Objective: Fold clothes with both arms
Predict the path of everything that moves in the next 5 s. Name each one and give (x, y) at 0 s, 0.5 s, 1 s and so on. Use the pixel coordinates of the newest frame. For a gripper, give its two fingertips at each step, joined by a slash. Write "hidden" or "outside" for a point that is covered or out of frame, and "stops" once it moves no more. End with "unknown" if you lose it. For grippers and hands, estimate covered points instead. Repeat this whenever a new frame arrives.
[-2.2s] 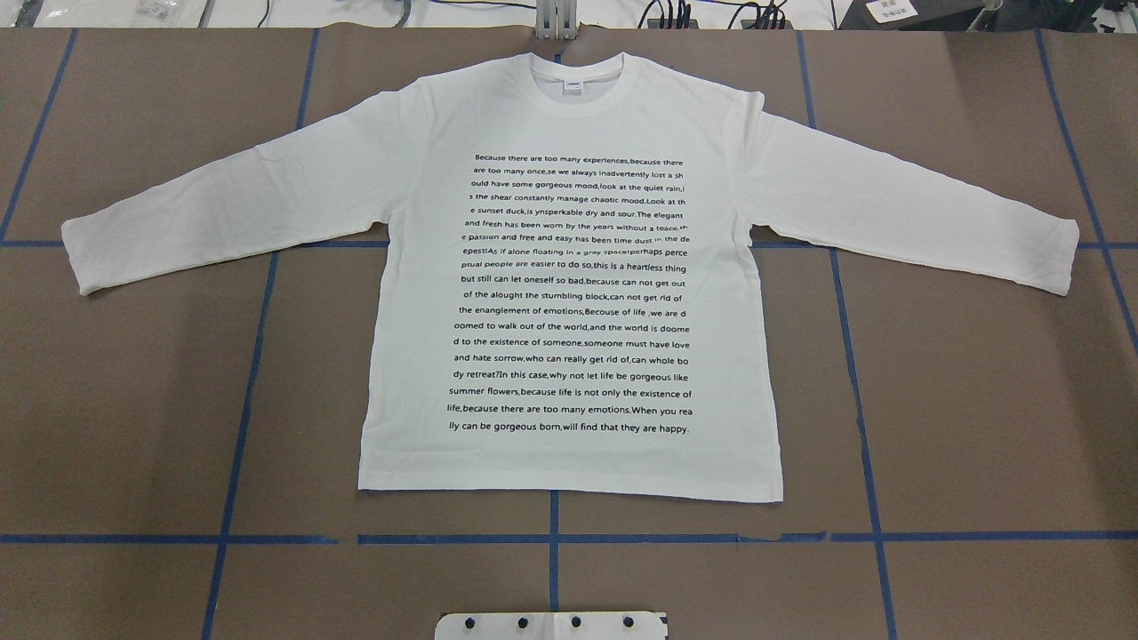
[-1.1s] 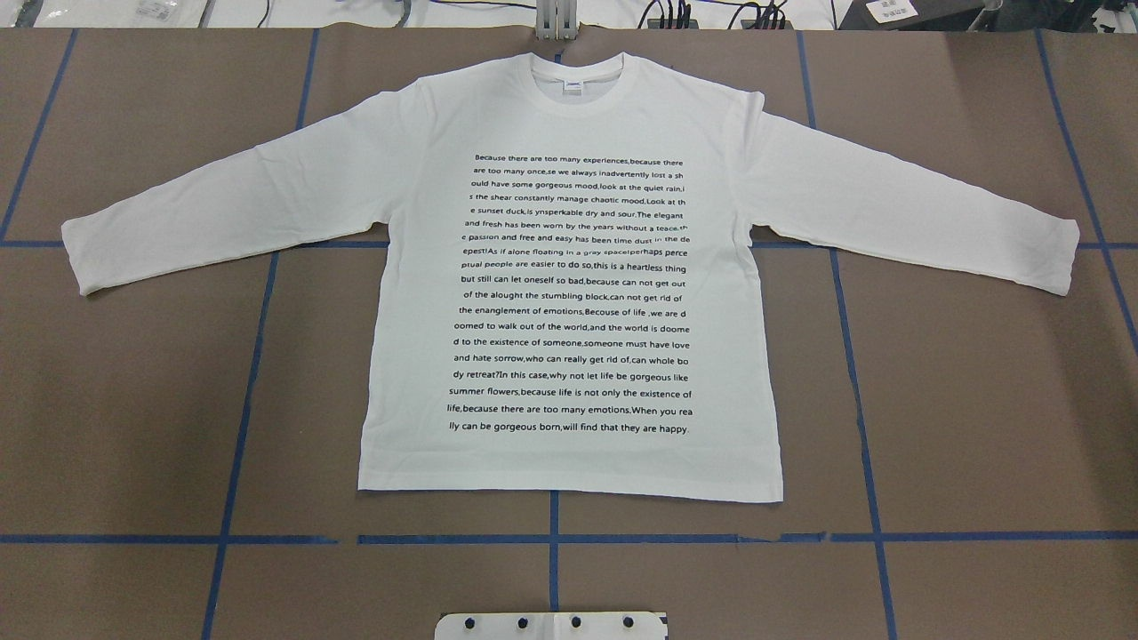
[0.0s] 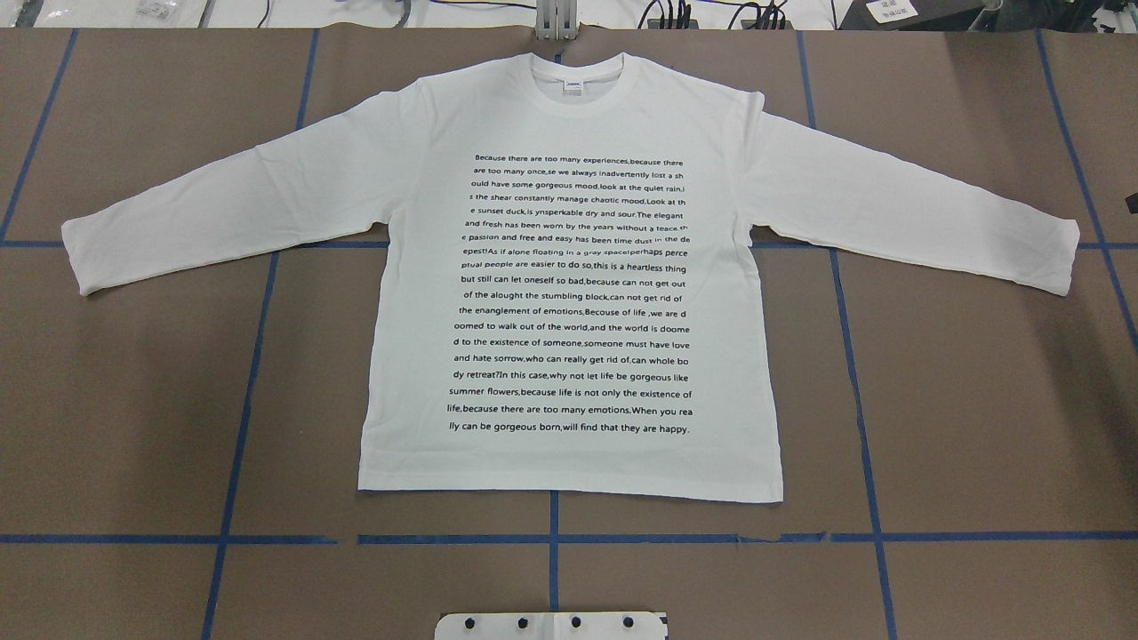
robot's right gripper: (1132, 207)/outside (1057, 233)/(1111, 228) (1040, 238)/(1095, 231) (1043, 238)/(1100, 231) (1047, 244)/(1104, 238) (1048, 247)/(1105, 241) (1048, 246)/(1099, 242) (1061, 240)/(1064, 239) (1043, 219)/(1043, 219) (963, 160)/(963, 160) (777, 85)/(778, 85)

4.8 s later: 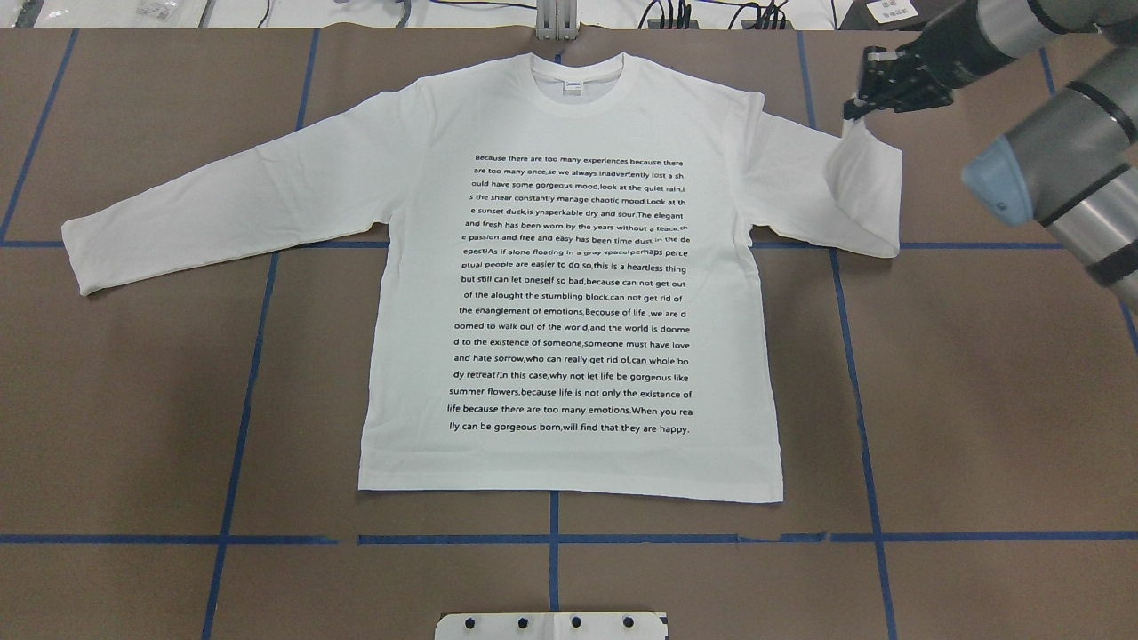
white long-sleeve printed shirt: (557, 267) (542, 267) (532, 270) stops
robot's left gripper: outside outside outside outside outside outside outside outside outside/(49, 185) (30, 233)/(93, 226) (32, 244)/(92, 238)
robot's right gripper: (849, 114)/(849, 114) (665, 24)/(665, 24) (513, 39)/(514, 39) (500, 110)/(500, 110) (462, 137)/(462, 137) (430, 132)/(446, 137) (392, 124)/(454, 148) (455, 153)/(515, 177) (548, 135)/(612, 149) (691, 117)/(758, 127) (745, 120)/(812, 127)

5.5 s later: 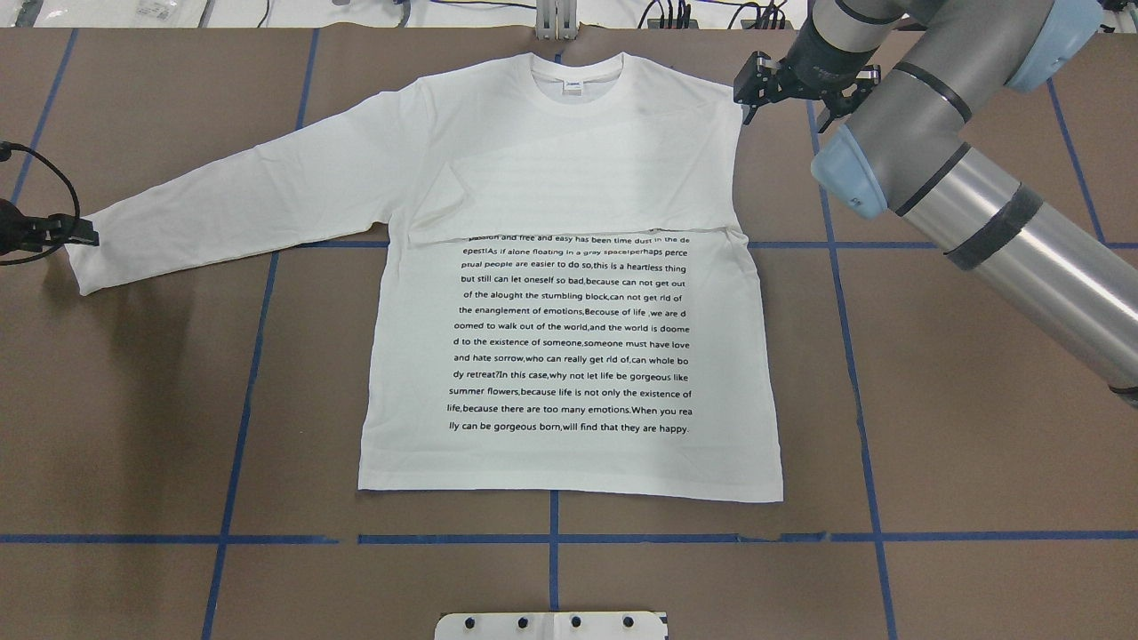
white long-sleeve printed shirt: (530, 274) (530, 274) (530, 274) (530, 274) (530, 274) (530, 274) (531, 274) (536, 274) (544, 275) (552, 277) (561, 280)
robot's left gripper: (43, 246)/(97, 241) (55, 246)/(95, 242) (65, 245)/(88, 243) (71, 244)/(84, 243) (73, 244)/(83, 243) (80, 242)/(83, 242) (93, 235)/(94, 234) (163, 212)/(164, 212) (270, 159)/(271, 159) (428, 104)/(429, 104) (616, 58)/(618, 56)
robot's right gripper: (747, 120)/(815, 127) (747, 121)/(815, 128) (748, 121)/(815, 128) (749, 121)/(817, 128) (749, 121)/(817, 128) (750, 120)/(818, 128) (764, 119)/(832, 127) (811, 129)/(880, 137) (893, 156)/(963, 159) (975, 196)/(1047, 195) (999, 212)/(1073, 211)

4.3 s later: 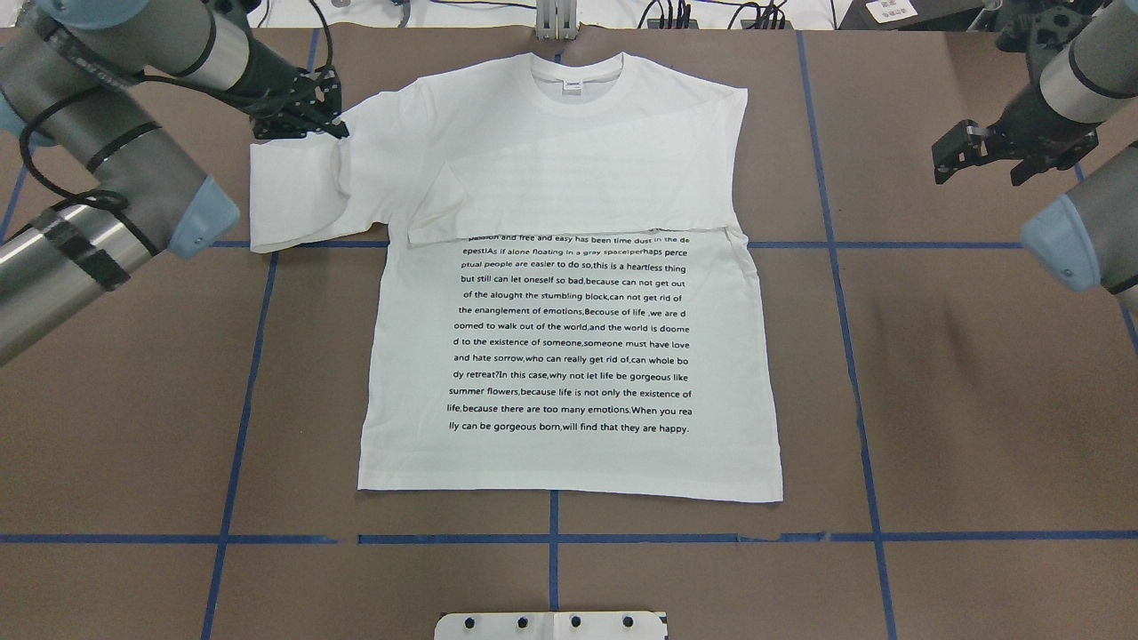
white long-sleeve printed shirt: (548, 276) (557, 278) (566, 281) stops
robot's left gripper: (347, 132)/(348, 132) (537, 59)/(538, 58) (663, 82)/(665, 80) (682, 125)/(683, 124) (707, 182)/(708, 181) (706, 209)/(740, 183) (649, 195)/(709, 160) (534, 208)/(598, 186) (427, 242)/(492, 235) (389, 257)/(452, 256) (384, 258)/(448, 259)
robot's right gripper: (940, 178)/(1011, 179) (993, 207)/(1066, 205) (1002, 215)/(1075, 214) (1000, 214)/(1073, 214) (999, 214)/(1073, 214) (990, 207)/(1063, 207) (957, 203)/(1028, 205) (909, 267)/(980, 276) (815, 387)/(887, 401) (748, 481)/(819, 489) (736, 485)/(804, 487)

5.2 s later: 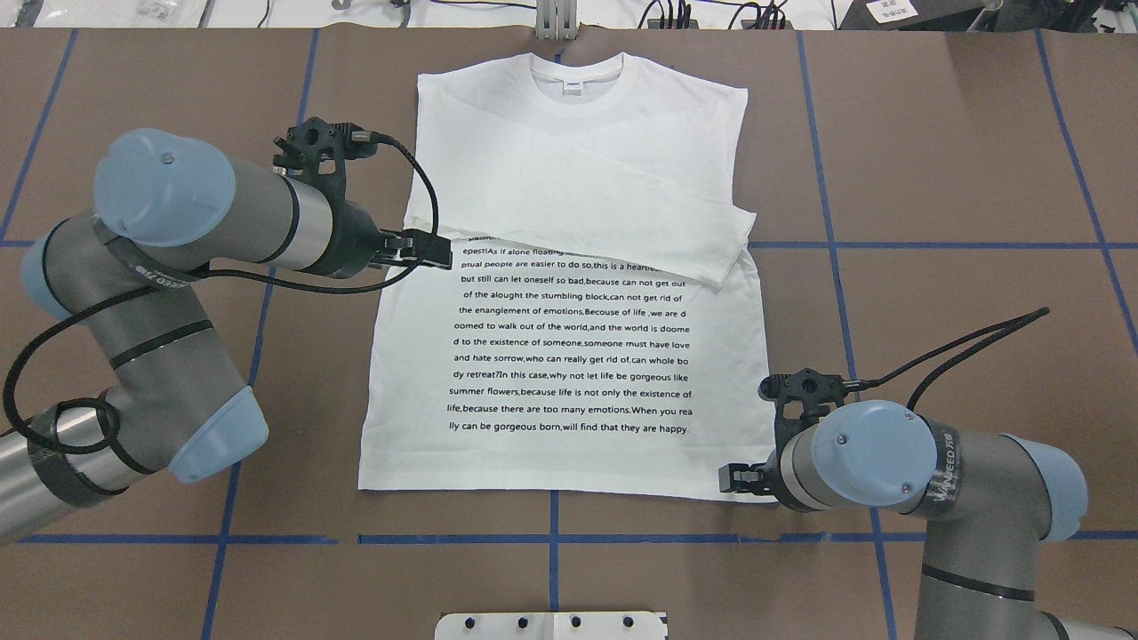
robot's left gripper: (385, 259)/(448, 260) (385, 259)/(449, 260) (384, 259)/(447, 261) (384, 259)/(448, 260) (384, 260)/(448, 261) (357, 297)/(420, 293) (355, 402)/(418, 390) (366, 458)/(428, 446) (363, 470)/(421, 458) (361, 472)/(413, 462) (366, 472)/(406, 464)
robot's right gripper: (738, 484)/(803, 485) (744, 486)/(802, 487) (749, 487)/(799, 488) (764, 488)/(776, 488) (766, 484)/(768, 484) (753, 456)/(756, 456) (745, 420)/(748, 420) (748, 410)/(751, 410) (751, 406)/(754, 406) stops

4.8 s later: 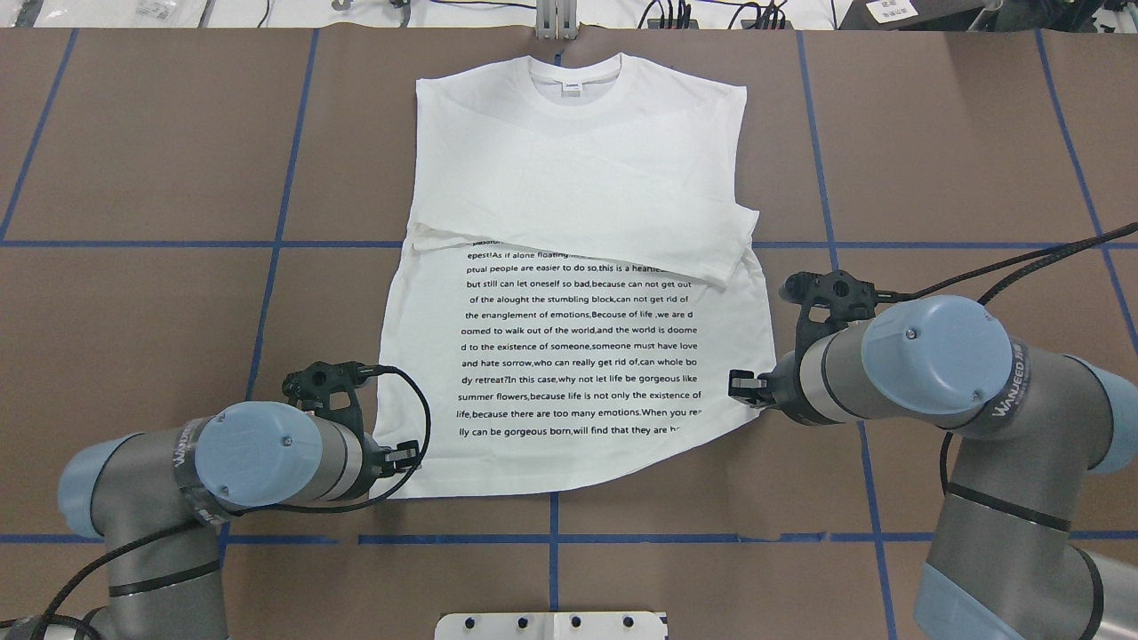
white long-sleeve printed shirt: (574, 281) (574, 280) (574, 279) (574, 279) (573, 278) (579, 317) (587, 362) (594, 403) (588, 377) (593, 329) (594, 303)
robot's left gripper: (363, 472)/(409, 463) (368, 475)/(402, 468) (366, 480)/(400, 474) (383, 479)/(391, 478) (391, 477)/(393, 477) (380, 481)/(382, 481) (373, 530)/(375, 530) (385, 626)/(387, 626) (389, 563)/(391, 563) (390, 410)/(391, 410) (385, 327)/(387, 327)
robot's right gripper: (754, 399)/(757, 400) (757, 396)/(760, 396) (759, 393)/(762, 394) (760, 391)/(763, 392) (761, 387)/(764, 388) (786, 392)/(789, 393) (841, 467)/(844, 467) (853, 534)/(856, 534) (828, 443)/(831, 444) (824, 330)/(826, 331) (816, 262)/(818, 263)

